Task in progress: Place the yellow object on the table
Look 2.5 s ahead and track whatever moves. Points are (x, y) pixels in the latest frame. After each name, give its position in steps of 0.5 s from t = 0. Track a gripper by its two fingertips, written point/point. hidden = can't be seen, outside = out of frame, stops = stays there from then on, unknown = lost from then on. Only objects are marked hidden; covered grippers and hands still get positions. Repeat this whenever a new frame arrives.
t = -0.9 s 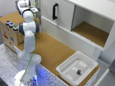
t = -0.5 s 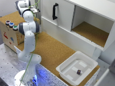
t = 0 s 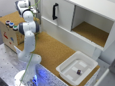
small yellow object: hidden hidden (34, 20) (40, 25) (43, 30) (45, 36)
gripper: (30, 19)/(28, 19) (31, 17)/(29, 17) (35, 17)/(32, 17) (41, 21)/(39, 21) (46, 28)/(44, 27) (47, 34)/(46, 33)

